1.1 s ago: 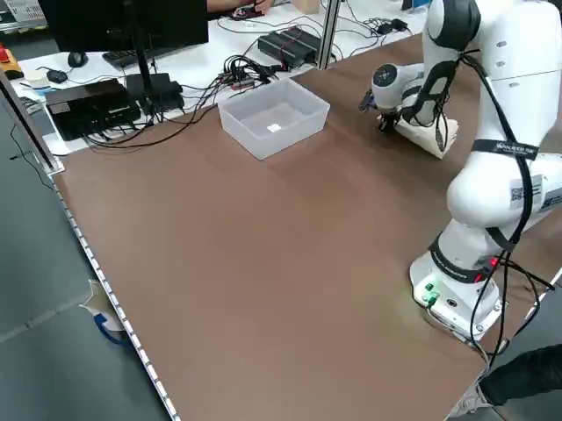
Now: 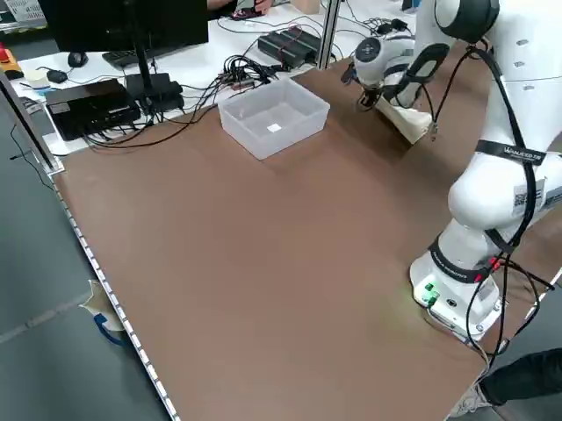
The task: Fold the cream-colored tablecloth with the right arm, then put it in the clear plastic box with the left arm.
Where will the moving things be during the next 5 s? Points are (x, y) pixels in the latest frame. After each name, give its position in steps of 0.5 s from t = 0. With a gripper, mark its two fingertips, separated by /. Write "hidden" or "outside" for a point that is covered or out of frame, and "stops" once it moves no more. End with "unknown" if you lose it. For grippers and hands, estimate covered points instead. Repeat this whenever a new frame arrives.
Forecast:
cream-colored tablecloth: (405, 116) (391, 115) (369, 107) (336, 105) (312, 104) (298, 99) (284, 95) (283, 98) (282, 102) (283, 105) (284, 107)
black robot gripper: (375, 103)/(378, 101) (369, 91)/(373, 89) (351, 70)/(356, 68) (327, 62)/(333, 62) (312, 63)/(318, 64) (304, 64)/(310, 66) (297, 65)/(302, 68) (295, 70)/(300, 74) (293, 76)/(298, 79) (291, 77)/(300, 79) (289, 75)/(305, 77)

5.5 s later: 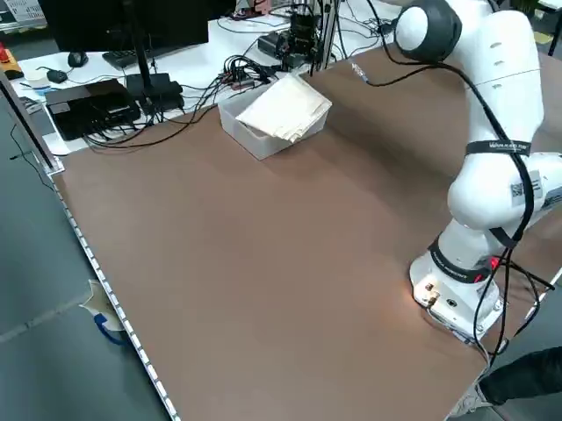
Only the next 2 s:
black robot gripper: (286, 73)/(311, 75) (283, 84)/(303, 86) outside outside outside

